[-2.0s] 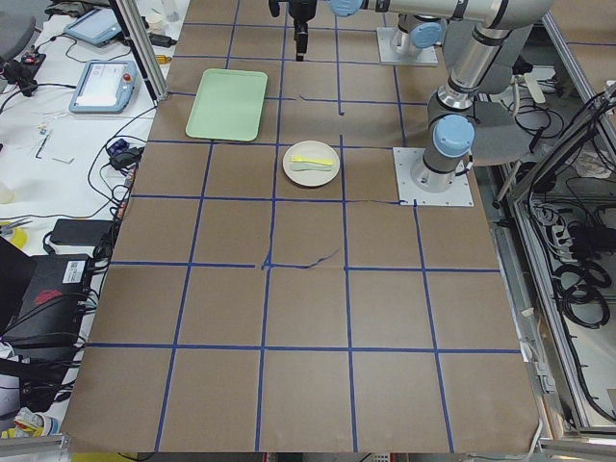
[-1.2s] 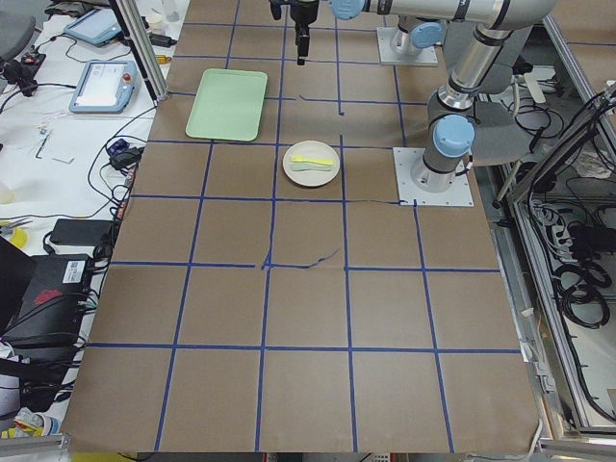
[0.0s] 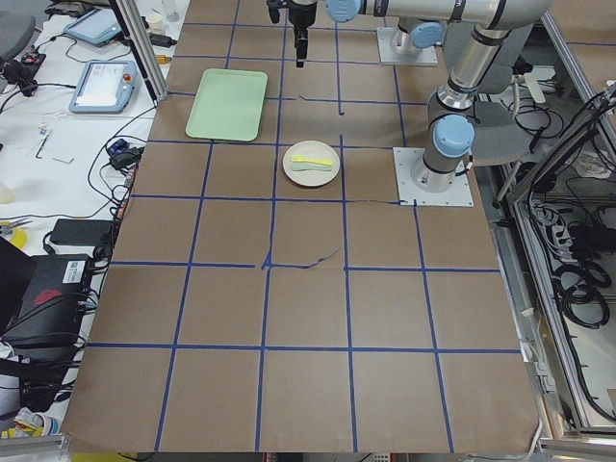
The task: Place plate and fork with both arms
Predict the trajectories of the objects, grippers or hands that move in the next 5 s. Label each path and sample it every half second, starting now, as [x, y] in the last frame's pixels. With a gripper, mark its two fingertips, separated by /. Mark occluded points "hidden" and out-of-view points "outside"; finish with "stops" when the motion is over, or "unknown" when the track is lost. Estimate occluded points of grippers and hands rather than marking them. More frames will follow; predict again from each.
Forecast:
cream round plate: [311, 164] [311, 164] [311, 164] [311, 164] [311, 164] [310, 162] [308, 159] [297, 151] [268, 131] [240, 111] [224, 101]
robot's left gripper: [300, 68]/[297, 50] [300, 68]/[298, 50] [301, 69]/[298, 51] [301, 104]/[300, 85] [305, 173]/[303, 153] [309, 193]/[306, 176] [309, 190]/[309, 184] [294, 166]/[294, 165] [254, 129]/[254, 128] [225, 117]/[225, 116] [218, 123]/[219, 115]

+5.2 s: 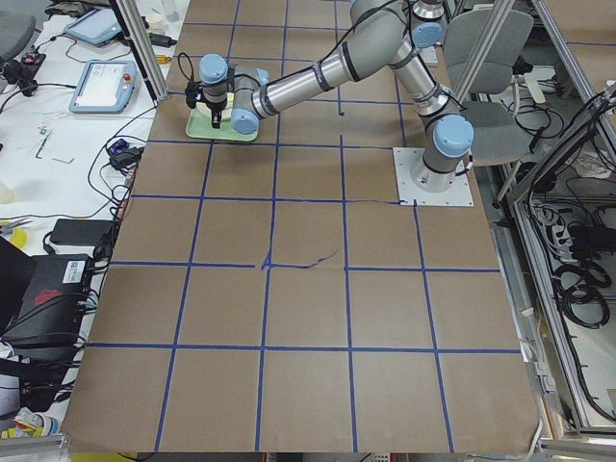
robot's left gripper: [218, 125]/[219, 111] [238, 113]/[238, 92] [280, 86]/[278, 66] [306, 83]/[303, 64] stops
robot's right gripper: outside outside outside [280, 5]/outside [236, 52]/[239, 38] [219, 85]/[218, 71] [221, 96]/[218, 84] [222, 98]/[220, 90] [223, 98]/[221, 91] [225, 100]/[223, 93] [228, 103]/[226, 97]

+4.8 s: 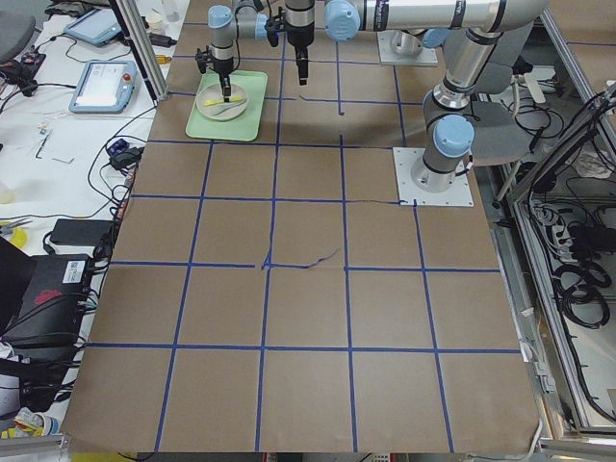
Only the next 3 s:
yellow plastic fork: [223, 100] [223, 100] [223, 95] [227, 79] [230, 73] [233, 76] [236, 80]
robot's right gripper: [226, 102]/[225, 95] [228, 104]/[227, 98] [227, 99]/[226, 96] [227, 75]/[226, 72] [239, 81]/[240, 78] [239, 71]/[241, 62] [265, 15]/[269, 1]

